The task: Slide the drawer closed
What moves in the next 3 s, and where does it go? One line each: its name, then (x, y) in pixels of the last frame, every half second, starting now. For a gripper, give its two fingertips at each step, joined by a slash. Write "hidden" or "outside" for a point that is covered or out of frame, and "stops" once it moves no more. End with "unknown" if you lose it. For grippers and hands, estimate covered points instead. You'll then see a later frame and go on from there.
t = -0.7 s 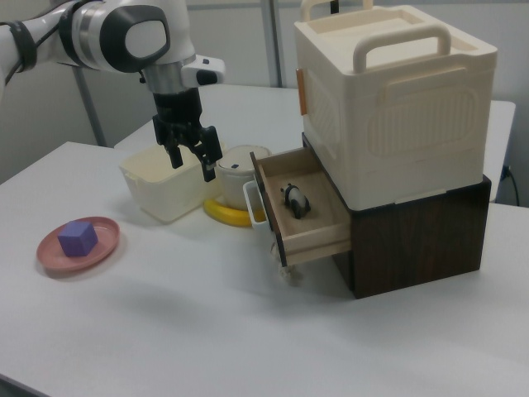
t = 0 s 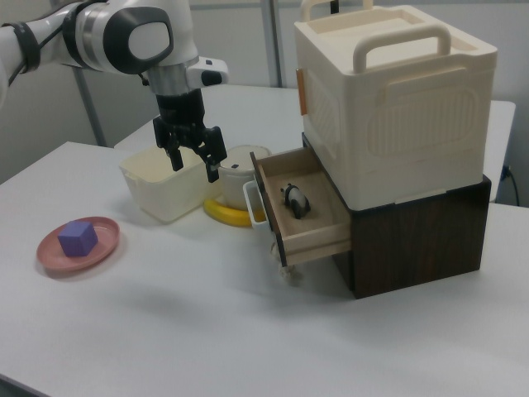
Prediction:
wooden drawer with white handle: (300, 204) (300, 204) (300, 204) (306, 206) (315, 208) (325, 210) (328, 211)
robot gripper: (178, 168)/(213, 180) (197, 181)/(220, 191) (216, 194)/(227, 202) (229, 199)/(235, 206) (237, 198)/(244, 205) (244, 196)/(253, 205) (197, 178)/(224, 187)

